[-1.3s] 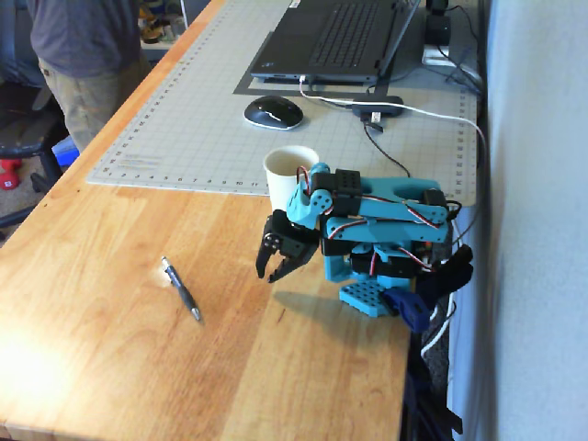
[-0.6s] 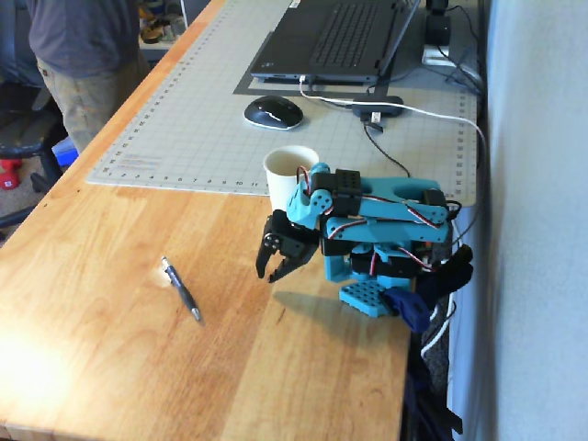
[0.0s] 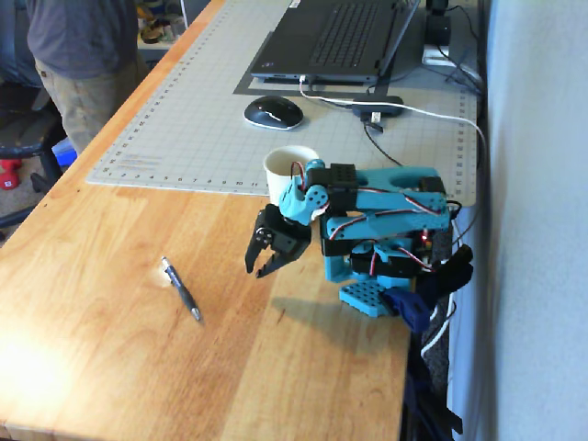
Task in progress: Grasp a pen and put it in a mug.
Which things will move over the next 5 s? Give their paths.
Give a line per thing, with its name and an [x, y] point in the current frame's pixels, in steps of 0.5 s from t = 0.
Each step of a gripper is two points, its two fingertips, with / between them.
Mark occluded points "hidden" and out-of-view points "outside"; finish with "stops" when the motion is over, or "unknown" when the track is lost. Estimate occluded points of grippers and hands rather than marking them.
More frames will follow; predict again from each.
gripper: [255, 278]/[251, 276] [228, 293]/[223, 293] [183, 279]/[171, 285] [178, 279]/[156, 289] [186, 284]/[164, 294] [186, 283]/[179, 287] [186, 283]/[180, 286] [162, 253]/[155, 255] [162, 253]/[155, 255] [175, 272]/[150, 282] [187, 277]/[162, 289]

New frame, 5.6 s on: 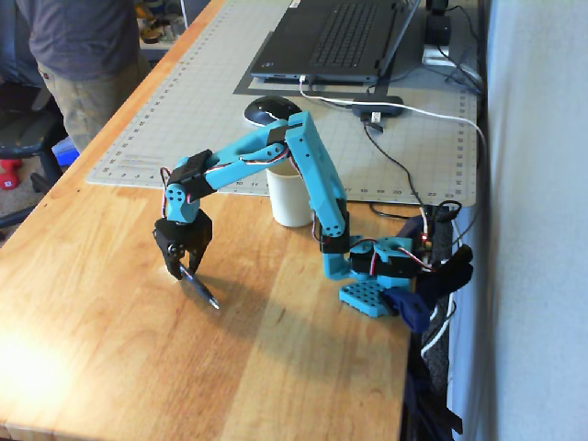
blue and grey pen: [192, 279] [175, 260] [136, 174] [189, 95] [243, 91] [261, 122] [273, 132] [280, 157] [281, 175] stops
gripper: [189, 279]/[183, 282] [168, 254]/[161, 256] [116, 168]/[112, 170] [175, 78]/[170, 83] [242, 76]/[236, 81] [256, 112]/[250, 116] [270, 117]/[264, 121] [274, 115]/[255, 127] [239, 131]/[227, 131] [194, 185]/[191, 180] [225, 247]/[221, 244]

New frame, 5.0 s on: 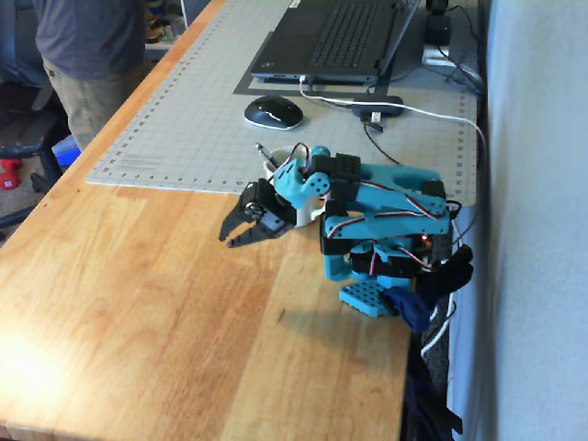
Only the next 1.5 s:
gripper: [225, 247]/[221, 244] [255, 275]/[250, 273] [267, 279]/[261, 278] [267, 279]/[261, 278]

